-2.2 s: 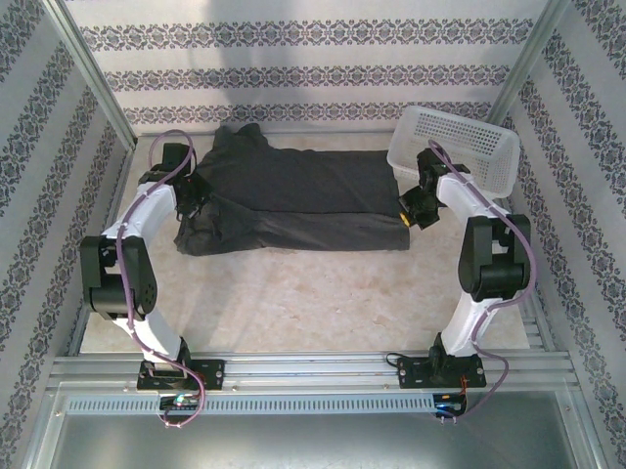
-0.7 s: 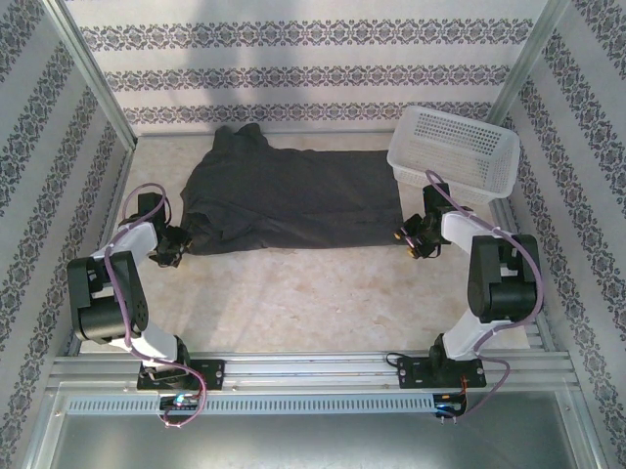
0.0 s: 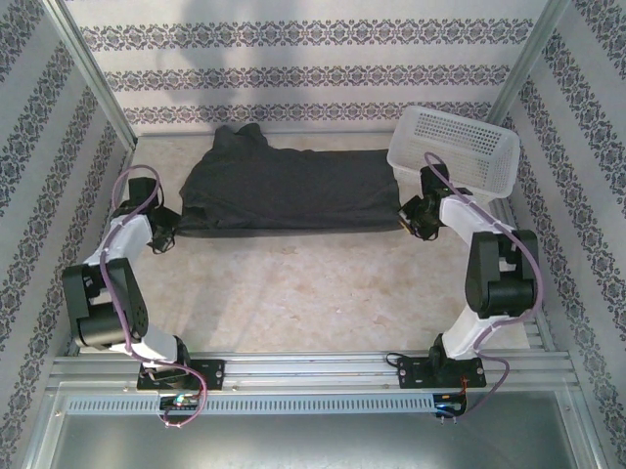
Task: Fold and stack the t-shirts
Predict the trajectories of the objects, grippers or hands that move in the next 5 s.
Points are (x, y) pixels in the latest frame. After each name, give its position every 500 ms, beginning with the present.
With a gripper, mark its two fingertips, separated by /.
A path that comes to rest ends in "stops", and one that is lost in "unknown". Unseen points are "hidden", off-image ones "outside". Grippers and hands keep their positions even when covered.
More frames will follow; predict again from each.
dark grey t-shirt: (287, 188) (284, 219) (286, 235) stops
robot's left gripper: (172, 232)/(172, 232) (166, 274)/(166, 274) (156, 300)/(164, 285) (198, 283)/(207, 268) (212, 278)/(219, 267) (223, 270)/(223, 270) (235, 236)/(235, 236) (252, 227)/(254, 227) (233, 212)/(249, 209) (204, 256)/(226, 254) (202, 250)/(219, 249)
robot's right gripper: (406, 225)/(407, 226) (411, 263)/(411, 264) (414, 281)/(421, 288) (376, 243)/(385, 248) (365, 240)/(374, 244) (366, 241)/(372, 244) (371, 238)/(376, 240) (370, 240)/(375, 243) (370, 241)/(374, 244) (353, 233)/(359, 236) (353, 233)/(359, 236)

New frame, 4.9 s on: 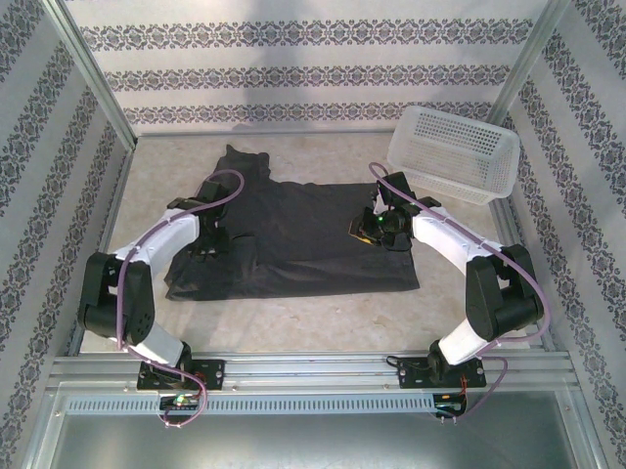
dark grey t-shirt: (287, 235) (287, 235) (287, 235) (287, 235) (287, 235) (287, 235) (287, 235) (287, 235) (287, 234) (281, 246) (276, 258)
robot's left gripper: (202, 251)/(220, 249) (210, 243)/(212, 243) (206, 223)/(207, 223) (202, 221)/(211, 218) (240, 236)/(250, 233) (254, 240)/(265, 239) (262, 240)/(263, 240) (223, 234)/(234, 230) (192, 272)/(198, 265) (181, 287)/(185, 279) (177, 297)/(180, 288)
robot's right gripper: (353, 233)/(359, 236) (353, 233)/(359, 236) (352, 236)/(358, 239) (352, 236)/(358, 239) (350, 234)/(356, 237) (351, 237)/(357, 240) (351, 237)/(357, 240) (387, 255)/(388, 255) (394, 255)/(394, 255) (389, 275)/(390, 276) (384, 289)/(385, 290)

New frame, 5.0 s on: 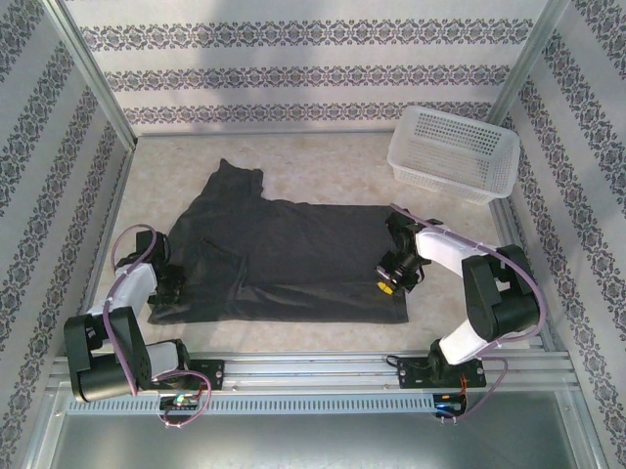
dark grey t-shirt: (276, 258) (275, 261) (275, 261) (275, 261) (275, 261) (275, 261) (275, 261) (278, 262) (281, 270) (283, 278) (281, 280)
robot's left gripper: (177, 297)/(180, 288) (174, 231)/(182, 218) (201, 168)/(210, 160) (221, 169)/(229, 162) (230, 162)/(230, 162) (231, 161)/(231, 161) (229, 164)/(229, 164) (223, 173)/(224, 173) (203, 200)/(203, 200) (173, 250)/(173, 250) (166, 270)/(166, 270)
robot's right gripper: (384, 289)/(385, 290) (376, 242)/(388, 251) (373, 199)/(383, 208) (374, 199)/(384, 208) (392, 204)/(401, 215) (390, 202)/(397, 209) (391, 209)/(396, 214) (393, 205)/(393, 205) (390, 206)/(390, 207) (396, 240)/(396, 240) (403, 257)/(404, 257)

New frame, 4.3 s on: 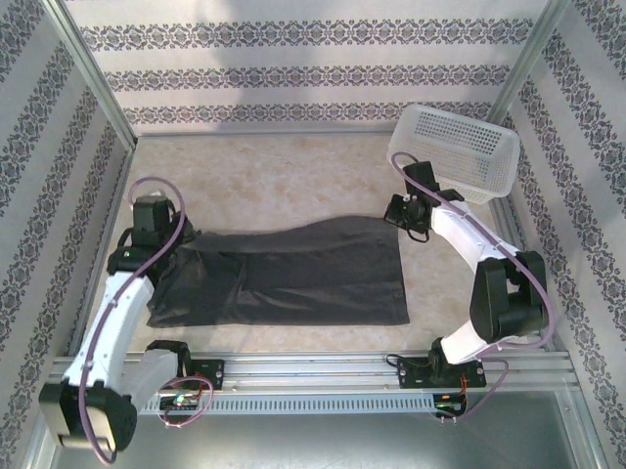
dark grey t-shirt: (284, 277) (282, 279) (280, 282) (279, 283) (279, 283) (279, 283) (279, 283) (276, 283) (282, 274) (285, 259) (286, 250)
robot's left gripper: (181, 223)/(181, 223) (170, 266)/(170, 266) (162, 273)/(162, 273) (158, 289)/(163, 283) (157, 268)/(166, 256) (162, 256)/(171, 242) (167, 243)/(170, 239) (161, 248)/(161, 248) (167, 243)/(168, 243) (166, 228)/(172, 215) (188, 213)/(196, 205)
robot's right gripper: (395, 218)/(395, 218) (398, 259)/(399, 259) (409, 260)/(409, 261) (405, 272)/(412, 276) (393, 260)/(399, 264) (396, 278)/(400, 281) (393, 268)/(398, 271) (388, 260)/(392, 263) (390, 250)/(394, 253) (390, 215)/(397, 220) (371, 203)/(384, 211)

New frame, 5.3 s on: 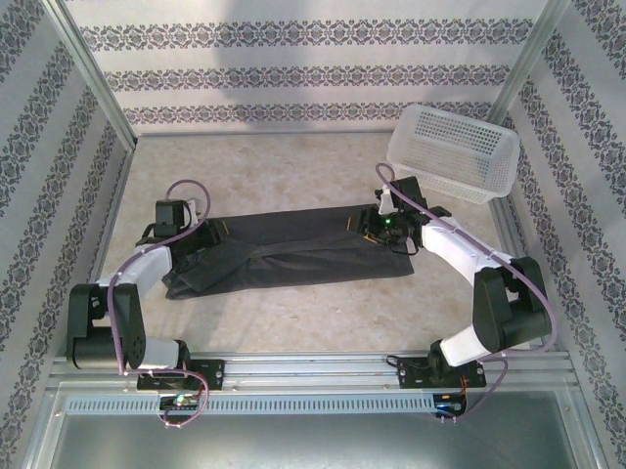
robot's left gripper: (213, 235)/(224, 230) (218, 239)/(229, 236) (228, 243)/(228, 243) (240, 257)/(241, 257) (251, 283)/(257, 278) (215, 262)/(222, 253) (207, 263)/(213, 257) (225, 306)/(230, 301) (225, 277)/(234, 268) (259, 280)/(259, 280) (260, 284)/(271, 277)

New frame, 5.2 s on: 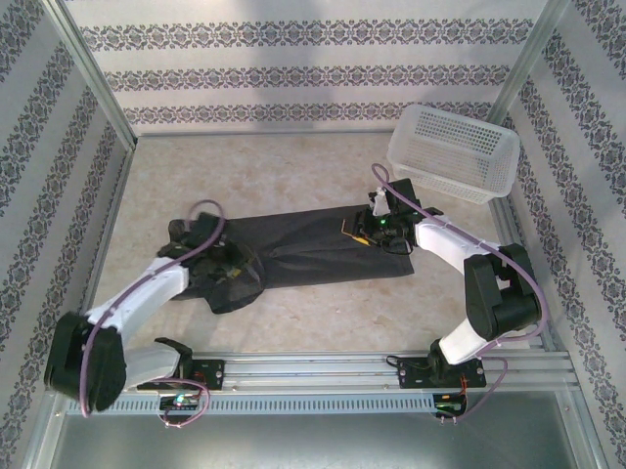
dark grey t-shirt: (283, 253) (283, 253) (283, 253) (283, 253) (284, 251) (286, 250) (286, 250) (290, 243) (294, 237) (310, 235) (316, 234)
robot's left gripper: (241, 267)/(249, 259) (185, 279)/(193, 270) (192, 275)/(198, 269) (194, 271)/(194, 271) (184, 249)/(184, 249) (182, 236)/(182, 236) (173, 236)/(182, 229) (209, 249)/(215, 242) (226, 236)/(231, 227) (265, 174)/(270, 166) (297, 159)/(304, 151)
robot's right gripper: (344, 230)/(354, 236) (338, 232)/(348, 238) (338, 232)/(347, 238) (337, 230)/(346, 236) (336, 227)/(345, 233) (338, 228)/(347, 234) (351, 230)/(360, 236) (371, 222)/(376, 225) (381, 239)/(387, 243) (362, 285)/(369, 288) (320, 293)/(330, 298)

